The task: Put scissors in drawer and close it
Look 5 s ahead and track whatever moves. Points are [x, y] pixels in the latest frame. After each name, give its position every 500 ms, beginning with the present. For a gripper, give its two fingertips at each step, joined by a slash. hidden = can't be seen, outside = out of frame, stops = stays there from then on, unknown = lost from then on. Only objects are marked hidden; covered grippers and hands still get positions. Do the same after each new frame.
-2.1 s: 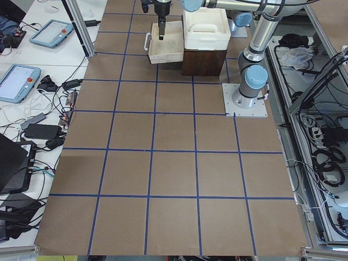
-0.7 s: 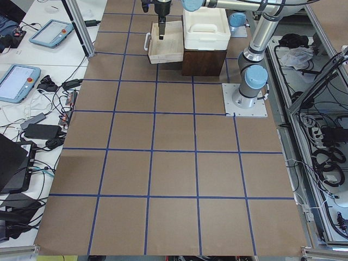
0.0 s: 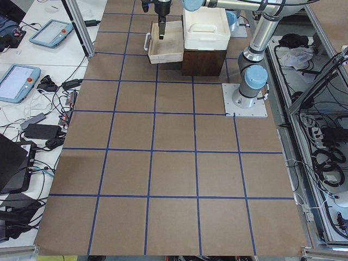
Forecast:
robot's right gripper: outside outside outside [172, 1]/[162, 0] [172, 3]/[162, 2] [171, 5]/[161, 3] [170, 5]/[160, 4] [170, 6]/[160, 5] [169, 7]/[161, 6] stops

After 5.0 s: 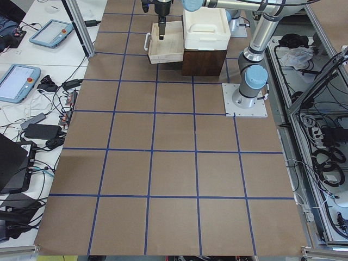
robot's left gripper: [161, 40]/[160, 29] [161, 40]/[160, 29] [160, 41]/[160, 30] [160, 40]/[160, 29] [161, 40]/[160, 29] [161, 40]/[160, 29] [161, 40]/[160, 29] [161, 40]/[160, 29] [160, 40]/[160, 29] [159, 34]/[159, 23] [156, 30]/[156, 17]
robot's right gripper: [167, 7]/[163, 7] [163, 0]/outside outside outside [162, 13]/[157, 12] [170, 28]/[164, 27] [171, 36]/[165, 36] [171, 40]/[166, 40] [171, 41]/[166, 41] [172, 42]/[163, 42] [168, 27]/[154, 25]

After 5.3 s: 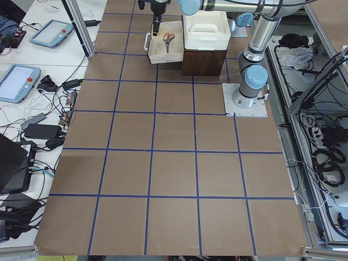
orange-handled scissors: [168, 41] [168, 41] [168, 41] [168, 41] [168, 41] [168, 41] [168, 41] [168, 41] [169, 41] [171, 41] [176, 40]
wooden drawer with white handle: [166, 42] [166, 42] [166, 42] [166, 42] [166, 42] [166, 42] [166, 42] [166, 42] [167, 42] [169, 41] [173, 41]
robot's left gripper: [154, 36]/[155, 24] [140, 41]/[141, 29] [126, 36]/[128, 26] [120, 40]/[122, 31] [124, 48]/[126, 39] [133, 53]/[134, 45] [142, 54]/[142, 45] [145, 54]/[145, 46] [148, 55]/[148, 47] [149, 52]/[150, 44] [152, 48]/[152, 39]
robot's right gripper: [165, 12]/[152, 8] outside outside outside outside stops

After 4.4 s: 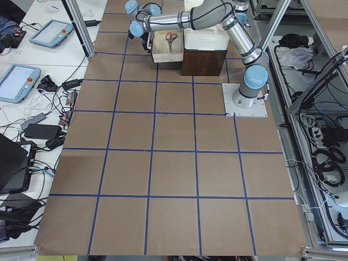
orange-handled scissors: [171, 41] [175, 40] [179, 40] [184, 40] hidden hidden hidden hidden hidden hidden hidden
wooden drawer with white handle: [169, 41] [173, 41] [177, 41] [181, 40] [189, 40] [196, 39] stops
robot's left gripper: [149, 53]/[150, 44] [151, 48]/[152, 39] [155, 46]/[156, 38] [160, 47]/[161, 38] [170, 48]/[170, 39] [177, 48]/[178, 40] [163, 43]/[164, 34] [151, 36]/[152, 28] [166, 25]/[166, 17] [171, 30]/[170, 21] [174, 40]/[173, 31]

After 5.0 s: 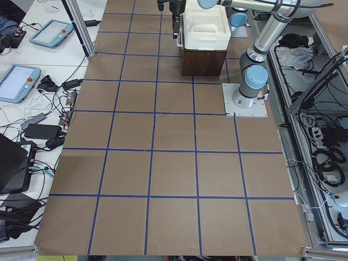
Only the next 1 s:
robot's left gripper: [174, 40]/[173, 31] [166, 38]/[166, 28] [163, 36]/[164, 25]

